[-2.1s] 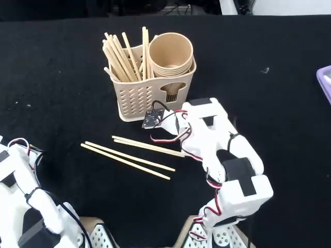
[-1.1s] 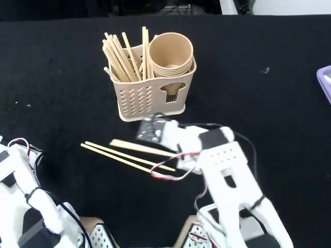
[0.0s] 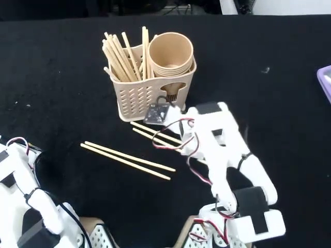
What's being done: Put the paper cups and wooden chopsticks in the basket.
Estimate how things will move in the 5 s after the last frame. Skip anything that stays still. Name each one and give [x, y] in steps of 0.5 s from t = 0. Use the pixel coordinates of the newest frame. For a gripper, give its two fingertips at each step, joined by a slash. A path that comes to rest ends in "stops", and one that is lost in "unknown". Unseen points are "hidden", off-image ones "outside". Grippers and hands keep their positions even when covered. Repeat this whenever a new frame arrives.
wooden chopstick: [174, 139] [174, 139] [177, 143] [177, 144] [178, 147] [169, 144] [172, 150] [173, 151] [170, 160] [168, 166] [168, 166]
wooden chopstick: [175, 148] [175, 148] [179, 146] [179, 147] [180, 151] [180, 156] [181, 152] [181, 151] [181, 151] [181, 153] [182, 157]
right gripper: [188, 153]/[195, 138] [185, 156]/[192, 143] [189, 151]/[192, 146] [188, 151]/[190, 146] [189, 156]/[192, 151] [185, 153]/[187, 148] [182, 157]/[184, 152] [182, 158]/[184, 154] [180, 166]/[184, 159] [179, 169]/[183, 161] [179, 164]/[182, 157]

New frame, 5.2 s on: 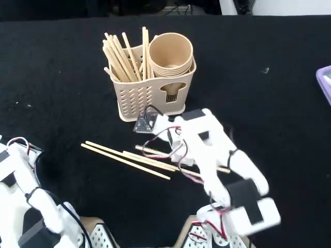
wooden chopstick: [168, 166] [170, 167] [171, 168] [172, 166] [174, 156] [158, 119] [116, 36] [115, 37] [118, 49] [121, 60] [123, 67]
wooden chopstick: [183, 159] [185, 165] [187, 172] [188, 168] [187, 162] [170, 128] [122, 48] [119, 48] [120, 56] [121, 65] [122, 70]
left gripper: [36, 154]/[31, 149] [36, 154]/[31, 149] [36, 154]/[31, 149] [36, 154]/[31, 149] [36, 154]/[31, 149] [36, 154]/[31, 149] [36, 154]/[31, 149] [36, 154]/[31, 149] [63, 161]/[52, 151] [90, 167]/[73, 154] [109, 168]/[88, 152]
right gripper: [179, 162]/[182, 155] [180, 168]/[185, 160] [182, 175]/[188, 165] [183, 173]/[186, 165] [183, 163]/[185, 158] [164, 128]/[168, 123] [117, 53]/[125, 49] [108, 36]/[116, 34] [148, 76]/[156, 74] [187, 116]/[196, 114] [210, 142]/[218, 140]

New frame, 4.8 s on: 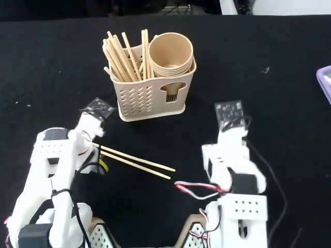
wooden chopstick: [130, 156] [130, 156] [130, 156] [130, 156] [130, 156] [129, 158] [130, 161] [137, 148] [132, 112] [143, 47] [136, 38]
wooden chopstick: [125, 162] [125, 162] [125, 162] [125, 162] [125, 162] [125, 163] [126, 163] [133, 148] [129, 113] [140, 45] [132, 37]
left gripper: [107, 171]/[85, 155] [112, 163]/[91, 149] [102, 158]/[76, 151] [83, 152]/[59, 155] [75, 150]/[52, 156] stops
right gripper: [211, 141]/[219, 138] [210, 143]/[216, 141] [180, 153]/[186, 149] [149, 163]/[155, 153] [135, 168]/[141, 155] [132, 169]/[137, 157] [132, 167]/[135, 161] [140, 155]/[143, 150] [139, 126]/[144, 120] [139, 64]/[149, 61] [130, 46]/[140, 42]

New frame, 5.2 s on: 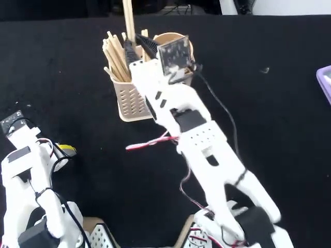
wooden chopstick: [133, 35] [129, 52] [127, 61] [126, 67] stops
wooden chopstick: [129, 34] [127, 53] [126, 62] [125, 68] stops
left gripper: [76, 151]/[53, 157] [76, 151]/[53, 157] [67, 155]/[52, 157] [56, 159]/[52, 158] [51, 162]/[47, 162] [60, 169]/[56, 169] [63, 173]/[59, 174] stops
right gripper: [126, 39]/[136, 35] [125, 48]/[141, 36] [158, 83]/[170, 75] [199, 125]/[204, 123] [196, 151]/[202, 149] [197, 166]/[202, 165] stops

